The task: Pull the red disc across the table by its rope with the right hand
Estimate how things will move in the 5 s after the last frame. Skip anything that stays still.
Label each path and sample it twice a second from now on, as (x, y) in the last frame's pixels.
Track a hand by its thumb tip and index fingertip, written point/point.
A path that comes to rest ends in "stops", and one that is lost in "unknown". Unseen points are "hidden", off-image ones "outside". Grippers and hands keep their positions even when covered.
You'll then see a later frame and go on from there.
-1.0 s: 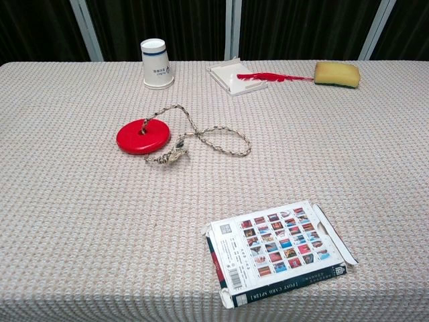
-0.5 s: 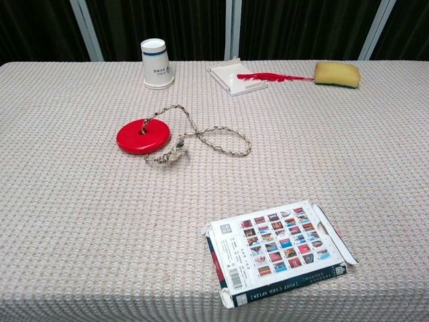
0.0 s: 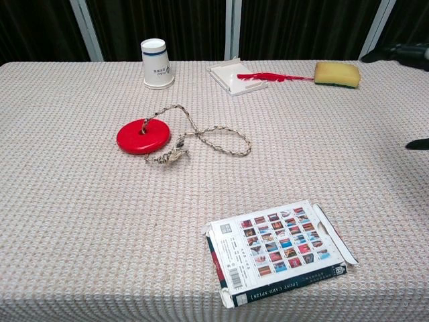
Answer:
red disc: (143, 136) (143, 136) (143, 136) (143, 136) (143, 136) (143, 136) (167, 135) (274, 131) (373, 127) (406, 126) (406, 126)
braided rope: (193, 136) (193, 136) (193, 136) (194, 139) (200, 142) (206, 137) (247, 115) (350, 104) (412, 111) (417, 113) (400, 111)
right robot hand: (406, 146)/(361, 60) (291, 161)/(244, 96) (242, 170)/(202, 118) (247, 175)/(208, 123) (247, 168)/(211, 121) (259, 131)/(257, 132) (301, 98)/(301, 97) outside outside outside (407, 93)/(427, 23)

